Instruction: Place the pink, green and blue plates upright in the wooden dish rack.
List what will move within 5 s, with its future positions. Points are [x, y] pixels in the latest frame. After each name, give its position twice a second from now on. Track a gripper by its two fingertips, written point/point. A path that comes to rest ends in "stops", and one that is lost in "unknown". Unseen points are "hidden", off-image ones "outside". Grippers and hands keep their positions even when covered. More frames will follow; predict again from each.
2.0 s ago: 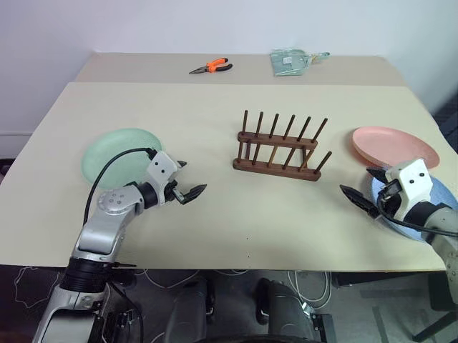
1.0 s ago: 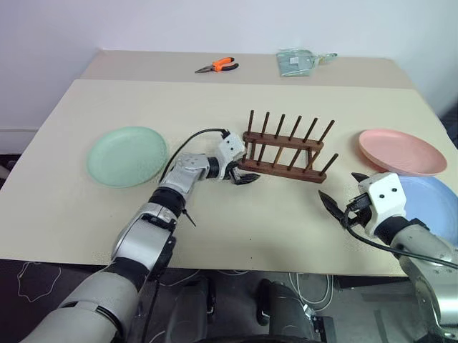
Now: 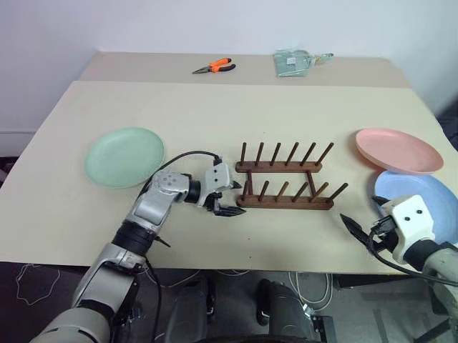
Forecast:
wooden dish rack: [285, 181] [281, 168] [279, 152] [280, 146] stops
pink plate: [399, 151] [394, 148] [391, 147] [394, 147] [393, 146] [419, 74] [320, 85] [319, 99] [332, 111] [326, 121] [323, 121]
blue plate: [421, 207] [415, 204] [412, 202] [416, 202] [414, 202] [411, 199] [417, 202] [417, 202] [417, 202] [416, 202] [411, 200]
left gripper: [242, 186]/[247, 212] [240, 184]/[244, 196] [250, 175]/[255, 179] [250, 177]/[253, 179] [268, 177]/[270, 180] [263, 177]/[266, 180] [256, 174]/[259, 178] [258, 174]/[260, 177] [258, 174]/[260, 177] [240, 162]/[245, 168] [112, 137]/[121, 140]
right gripper: [339, 213]/[371, 197] [327, 197]/[340, 189] [313, 177]/[318, 173] [348, 178]/[375, 159] [392, 167]/[399, 161] [379, 123]/[384, 118] [316, 121]/[328, 116] [321, 124]/[331, 118] [343, 113]/[358, 106] [367, 111]/[399, 90] [276, 207]/[291, 170]

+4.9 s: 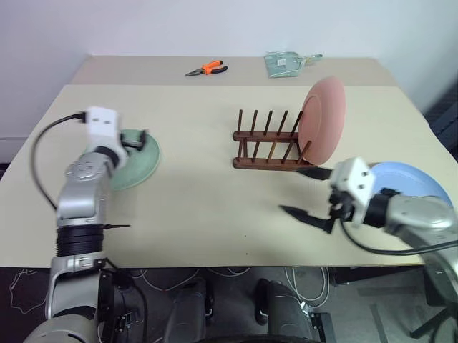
wooden dish rack: [277, 145] [280, 146] [282, 146] [282, 146] [277, 145] [277, 146] [271, 144] [270, 144] [272, 144] [270, 144] [267, 143]
pink plate: [322, 121] [326, 122] [329, 122] [329, 122] [324, 121] [323, 121] [315, 118] [316, 118] [318, 118] [315, 118] [311, 117]
green plate: [120, 160] [132, 158] [160, 121] [235, 94] [265, 82] [282, 67] [293, 92] [283, 112] [283, 117] [280, 117] [277, 116]
blue plate: [410, 199] [414, 202] [418, 204] [418, 204] [412, 201] [411, 200] [404, 195] [405, 196] [408, 197] [405, 195] [414, 158]
left gripper: [114, 131]/[125, 134] [104, 161]/[108, 166] [122, 113]/[125, 118] [194, 70]/[196, 74] [155, 56]/[168, 57] [148, 93]/[167, 99] [207, 154]/[218, 164] [215, 162]/[225, 173] [219, 165]/[229, 176] [230, 171]/[238, 183] [232, 173]/[241, 186]
right gripper: [278, 206]/[294, 169] [265, 209]/[277, 175] [260, 188]/[278, 152] [249, 155]/[260, 122] [259, 132]/[271, 115] [273, 107]/[291, 104] [283, 108]/[295, 107] [269, 109]/[295, 104] [305, 145]/[333, 126] [347, 197]/[370, 179] [376, 179]/[389, 169]

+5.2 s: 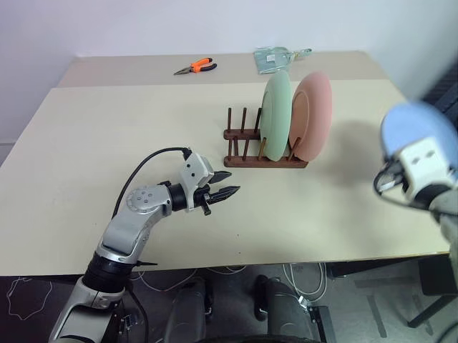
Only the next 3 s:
blue plate: [421, 139] [346, 63] [245, 70] [235, 109] [235, 115] stops
left gripper: [232, 174]/[240, 186] [209, 165]/[219, 176] [189, 158]/[200, 166] [192, 160]/[203, 170] [194, 162]/[205, 172] [195, 166]/[205, 175] [188, 168]/[198, 177]
right gripper: [386, 160]/[395, 153] [323, 68]/[335, 66] [242, 50]/[252, 49] [229, 84]/[242, 83] [237, 78]/[255, 75] [304, 103]/[328, 88] [356, 183]/[380, 168]

